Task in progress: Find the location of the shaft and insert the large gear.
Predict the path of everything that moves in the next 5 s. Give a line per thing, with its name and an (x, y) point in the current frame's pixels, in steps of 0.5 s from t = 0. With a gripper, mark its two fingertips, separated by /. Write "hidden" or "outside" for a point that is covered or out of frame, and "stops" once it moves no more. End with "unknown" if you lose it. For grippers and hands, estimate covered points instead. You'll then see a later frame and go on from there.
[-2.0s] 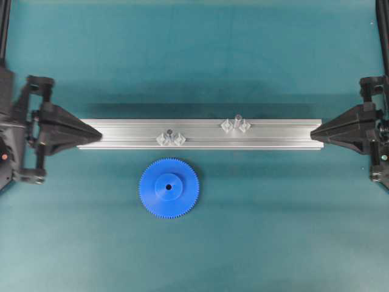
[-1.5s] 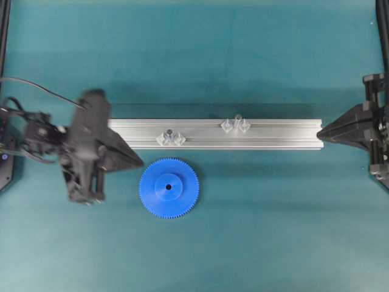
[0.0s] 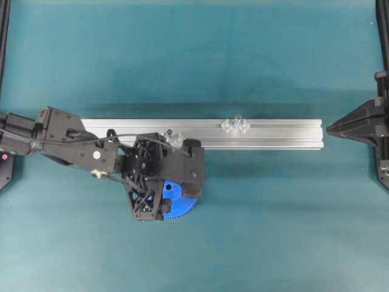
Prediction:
large blue gear: (169, 188) (169, 188) (169, 188) (169, 188) (169, 188) (169, 188) (164, 187) (166, 185) (192, 177) (220, 153) (235, 131)
robot's left gripper: (182, 169)/(179, 208) (181, 169)/(179, 208) (180, 172)/(179, 211) (181, 169)/(180, 207) (182, 170)/(181, 209) (172, 175)/(172, 205) (172, 174)/(171, 204) (182, 172)/(179, 203) (201, 167)/(199, 200) (233, 127)/(228, 162) (253, 110)/(247, 144)

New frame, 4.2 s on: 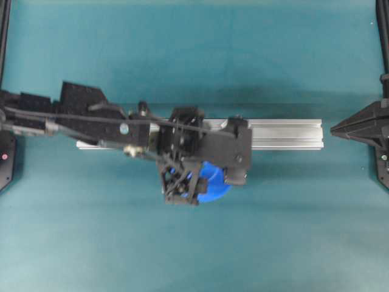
large blue gear: (204, 172) (232, 139) (236, 126) (236, 122) (238, 119) stops
robot's left gripper: (216, 154)/(213, 188) (245, 117)/(239, 152) (254, 108)/(248, 141) (255, 106)/(249, 138) (256, 104)/(251, 136) (256, 100)/(251, 132) (256, 97)/(250, 134) (256, 92)/(251, 130) (251, 90)/(247, 127) (248, 97)/(244, 133) (248, 98)/(244, 134)

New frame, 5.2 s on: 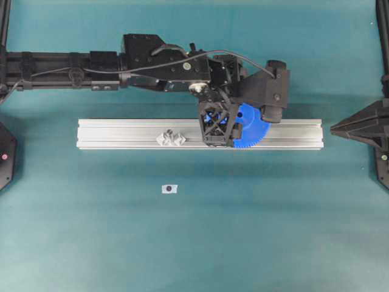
robot's left gripper: (232, 101)/(228, 136) (256, 93)/(253, 127) (254, 87)/(253, 121) (235, 82)/(238, 115) (216, 86)/(221, 120) (193, 92)/(199, 125) (164, 94)/(168, 128) (155, 102)/(155, 138) (131, 103)/(131, 139) (122, 103)/(122, 140) (111, 106)/(110, 142)
robot's right gripper: (334, 127)/(334, 126) (334, 127)/(334, 126) (335, 126)/(335, 125) (335, 126)/(335, 125) (337, 126)/(337, 125) (338, 125)/(338, 124) (338, 127)/(338, 126) (338, 128)/(338, 127) (339, 128)/(339, 127) (339, 129)/(339, 128) (340, 131)/(340, 130)

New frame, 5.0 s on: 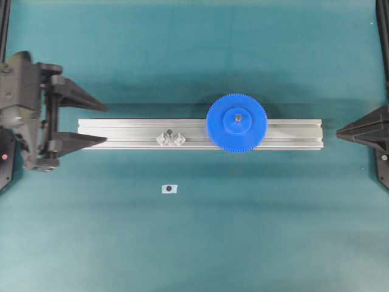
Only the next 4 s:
robot's left gripper: (109, 106)/(107, 142) (64, 107)/(61, 143) (61, 116)/(59, 151) (63, 131)/(61, 162) stops
robot's right gripper: (340, 131)/(340, 130) (336, 131)/(336, 130) (334, 140)/(334, 139) stops

